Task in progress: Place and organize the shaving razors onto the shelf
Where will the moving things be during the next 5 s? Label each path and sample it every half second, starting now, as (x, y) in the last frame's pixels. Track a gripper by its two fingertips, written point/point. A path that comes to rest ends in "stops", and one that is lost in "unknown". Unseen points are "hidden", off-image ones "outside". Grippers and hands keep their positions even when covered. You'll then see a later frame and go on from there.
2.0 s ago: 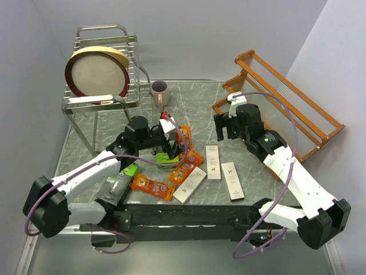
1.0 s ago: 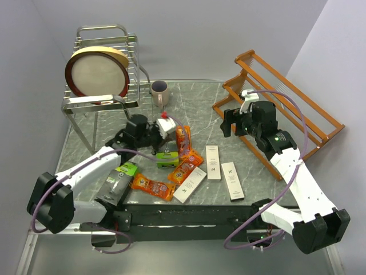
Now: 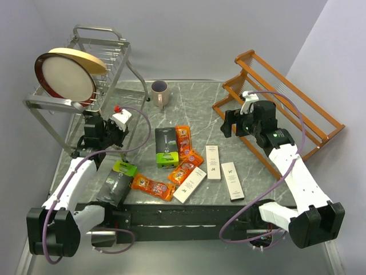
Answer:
wooden shelf: (276, 113) (276, 113) (276, 113) (276, 113) (276, 113) (272, 112) (254, 115) (246, 109) (240, 103) (237, 99) (236, 97)
robot's left gripper: (128, 131)/(128, 131) (141, 133)/(150, 145) (178, 107)/(190, 120) (184, 107)/(196, 118) (182, 110)/(194, 120) (180, 110)/(192, 121) (171, 112)/(184, 123) (166, 112)/(179, 122) (161, 109)/(175, 119) stops
robot's right gripper: (222, 128)/(239, 124) (221, 128)/(238, 123) (238, 93)/(259, 91) (262, 90)/(281, 83) (267, 90)/(278, 81) (266, 84)/(267, 83) (240, 88)/(241, 87) (231, 88)/(231, 87) (221, 77)/(221, 76) (220, 74)/(220, 73) (221, 100)/(228, 87)

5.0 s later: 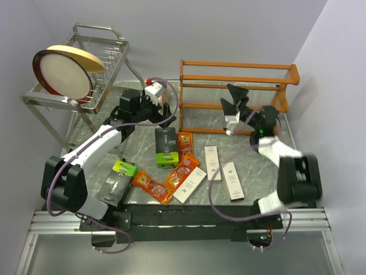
black and green razor box: (166, 147) (166, 147) (166, 147) (166, 147) (166, 147) (167, 147) (167, 147) (168, 147) (171, 146) (174, 145) (175, 144)
robot's left gripper: (162, 108)/(176, 118) (166, 110)/(179, 119) (167, 111)/(180, 120) (167, 112)/(180, 121) (166, 119)/(179, 127) (156, 132)/(172, 136) (150, 146)/(166, 146) (154, 150)/(168, 148) (165, 152)/(176, 146) (163, 156)/(175, 149) (160, 157)/(172, 150)
robot's right gripper: (220, 98)/(226, 85) (235, 101)/(235, 101) (243, 109)/(243, 109) (250, 113)/(250, 113) (250, 112)/(250, 112) (231, 121)/(240, 120) (207, 143)/(216, 141) (182, 148)/(188, 147) (185, 158)/(190, 160) (184, 164)/(187, 167) (182, 162)/(185, 165)

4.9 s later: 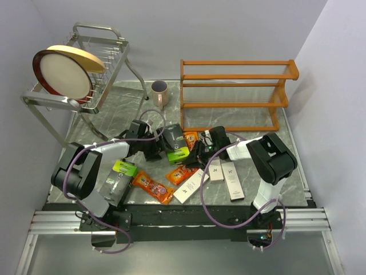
black and green razor box: (176, 144) (174, 142) (171, 139) (169, 135) (170, 136) (172, 134) (170, 135) (170, 135) (184, 134) (209, 132) (232, 126)
robot's left gripper: (161, 157)/(173, 150) (160, 156)/(172, 148) (162, 159)/(171, 147) (165, 157)/(173, 143) (167, 152)/(174, 138) (169, 145)/(173, 138) (163, 147)/(166, 140) (165, 146)/(168, 139) (163, 141)/(171, 132) (164, 141)/(173, 133) (167, 141)/(175, 134)
robot's right gripper: (183, 163)/(185, 166) (182, 159)/(183, 160) (183, 154)/(183, 154) (181, 147)/(181, 147) (179, 148)/(179, 148) (177, 143)/(181, 150) (181, 141)/(186, 151) (175, 141)/(178, 149) (188, 135)/(191, 142) (216, 144)/(218, 151) (246, 130)/(248, 137)

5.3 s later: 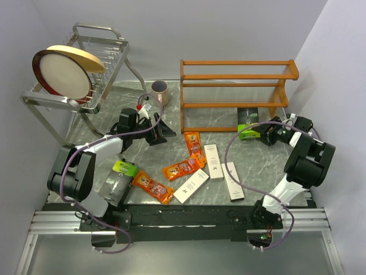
black and green razor box: (248, 121) (255, 120) (261, 119) (262, 119) (262, 119) (263, 115) (265, 111) stops
black and green razor box: (117, 183) (117, 183) (117, 183) (117, 183) (117, 183) (117, 183) (117, 183) (117, 183) (117, 183) (122, 184) (131, 187)
orange razor pack: (153, 187) (153, 187) (153, 187) (153, 187) (153, 187) (153, 187) (153, 187) (153, 187) (153, 187) (156, 191) (163, 199)
robot's left gripper: (167, 141)/(176, 134) (167, 141)/(176, 135) (167, 141)/(176, 135) (168, 140)/(177, 134) (159, 138)/(171, 143) (151, 135)/(163, 144) (148, 139)/(160, 148) (141, 139)/(154, 148) (106, 156)/(120, 171) (101, 173)/(113, 187) (119, 176)/(122, 187)
robot's right gripper: (253, 128)/(255, 136) (264, 124)/(267, 131) (264, 124)/(268, 134) (270, 127)/(279, 137) (262, 134)/(262, 134) (266, 137)/(266, 137) (277, 123)/(277, 123) (246, 117)/(254, 117) (217, 121)/(225, 119) (210, 128)/(219, 124) (211, 129)/(221, 124)

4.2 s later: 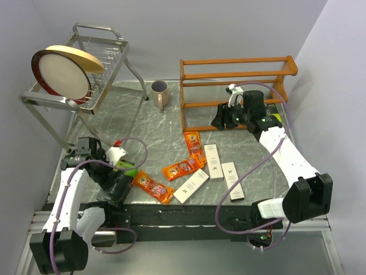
black and green razor box: (117, 183) (126, 185) (135, 188) (145, 186) (149, 184) (149, 184) (150, 182) (158, 166) (167, 149) (168, 143) (166, 144)
orange razor pack: (153, 187) (159, 195) (166, 202) (168, 205) stops
white razor box: (191, 186) (194, 187) (196, 189) stops
robot's left gripper: (99, 171)/(112, 185) (107, 177)/(114, 187) (131, 177)/(132, 187) (157, 160)/(159, 165) (155, 126)/(165, 138) (145, 140)/(160, 151) (144, 142)/(157, 153) (144, 142)/(157, 153) (152, 138)/(164, 143) (166, 156)/(177, 148) (164, 156)/(171, 142)
robot's right gripper: (211, 124)/(220, 121) (209, 128)/(219, 124) (213, 134)/(223, 129) (210, 141)/(219, 135) (192, 157)/(195, 152) (178, 174)/(180, 171) (172, 177)/(174, 176) (168, 177)/(168, 177) (179, 153)/(179, 153) (185, 142)/(185, 142) (181, 147)/(181, 147)

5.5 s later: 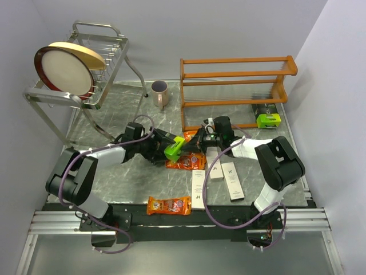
black and green razor box: (166, 146) (172, 145) (176, 148) (188, 138) (194, 135) (197, 129) (197, 127) (196, 126) (196, 125) stops
robot's left gripper: (168, 158)/(174, 142) (168, 156)/(172, 148) (166, 157)/(170, 153) (179, 144)/(183, 141) (185, 143)/(188, 138) (189, 137)/(192, 131) (189, 136)/(192, 130) (183, 140)/(188, 128) (180, 141)/(187, 128) (174, 139)/(181, 126) (173, 138)/(180, 126)
robot's right gripper: (181, 149)/(181, 149) (185, 157)/(185, 157) (201, 147)/(204, 151) (206, 149)/(209, 153) (211, 147)/(214, 151) (213, 144)/(216, 146) (204, 146)/(205, 146) (203, 142)/(203, 142) (203, 141)/(204, 141) (200, 132)/(201, 132) (202, 130)/(202, 130)

